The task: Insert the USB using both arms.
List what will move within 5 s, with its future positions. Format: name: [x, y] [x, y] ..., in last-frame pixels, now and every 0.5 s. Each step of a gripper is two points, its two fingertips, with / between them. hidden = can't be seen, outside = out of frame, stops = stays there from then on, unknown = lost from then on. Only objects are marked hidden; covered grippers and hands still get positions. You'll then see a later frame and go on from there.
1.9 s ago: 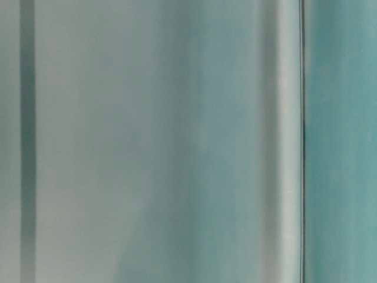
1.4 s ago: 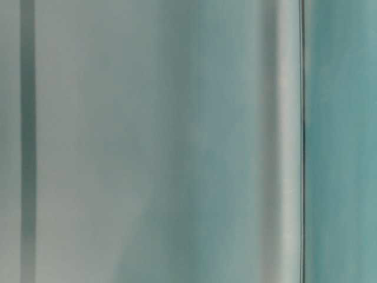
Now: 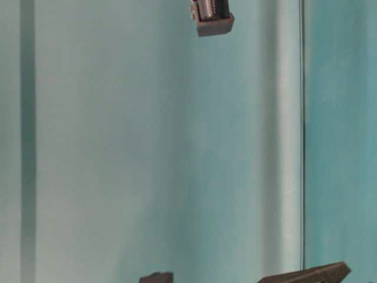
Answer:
left gripper: [348, 269]/[345, 265] [353, 270]/[349, 266] [357, 271]/[353, 267] [365, 269]/[363, 265] [376, 261]/[376, 260] [376, 259]/[376, 259] [376, 259]/[376, 258] [376, 258]/[376, 258] [376, 258]/[376, 258] [376, 254]/[376, 251] [344, 243]/[341, 237]

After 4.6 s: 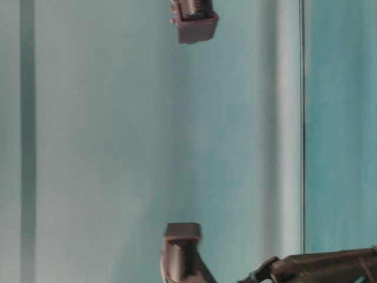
black USB plug with cable: hidden [354, 9] [316, 24] [289, 27] [248, 19] [248, 38] [237, 54] [238, 62] [245, 69] [250, 76] [249, 81]
black USB socket with cable: hidden [340, 259] [300, 260] [287, 234] [266, 200] [260, 179] [255, 148] [255, 129] [258, 125] [265, 120] [265, 117]
left gripper: [376, 254]/[376, 250] [336, 244]/[334, 238] [292, 248]/[296, 244] [277, 221]/[288, 218] [254, 188]/[271, 188] [248, 169]/[268, 168] [243, 138]/[264, 136] [242, 121]/[265, 119] [245, 117]/[268, 115] [251, 111]/[273, 110] [252, 109]/[274, 107]
right gripper: outside outside [313, 19]/[325, 10] [285, 23]/[297, 15] [245, 14]/[257, 9] [243, 36]/[257, 31] [230, 55]/[245, 50] [232, 64]/[247, 59] [238, 71]/[254, 66] [243, 79]/[259, 73] [242, 84]/[258, 78]

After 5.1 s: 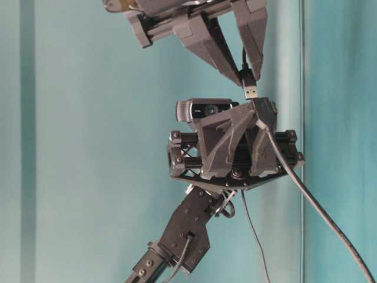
black USB plug with cable: [249, 82] [252, 83] [254, 86] [255, 89] [258, 91] [260, 88] [269, 88] [337, 84] hidden hidden hidden
black USB socket with cable: [266, 117] [262, 116] [264, 116] [266, 117] [267, 120] [268, 117] [277, 119] [346, 120] hidden hidden hidden
left gripper: [252, 108]/[274, 107] [249, 106]/[271, 105] [251, 104]/[272, 103] [252, 103]/[273, 102] [253, 103]/[274, 101] [255, 101]/[276, 100] [267, 106]/[285, 103] [341, 106]/[349, 103] [375, 99]/[376, 96] [376, 86]/[376, 86] [376, 78]/[376, 79]
right gripper: [242, 85]/[258, 80] [245, 89]/[262, 82] [246, 92]/[264, 87] [248, 96]/[267, 92] [249, 98]/[269, 95] [243, 92]/[269, 87] [213, 62]/[258, 55] [200, 5]/[230, 5] outside outside outside

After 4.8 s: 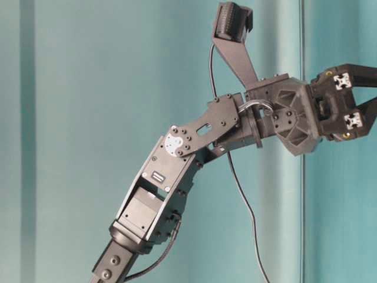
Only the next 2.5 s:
left gripper: [376, 79]/[376, 80] [369, 87]/[368, 86] [315, 134]/[309, 132] [223, 177]/[219, 177] outside outside

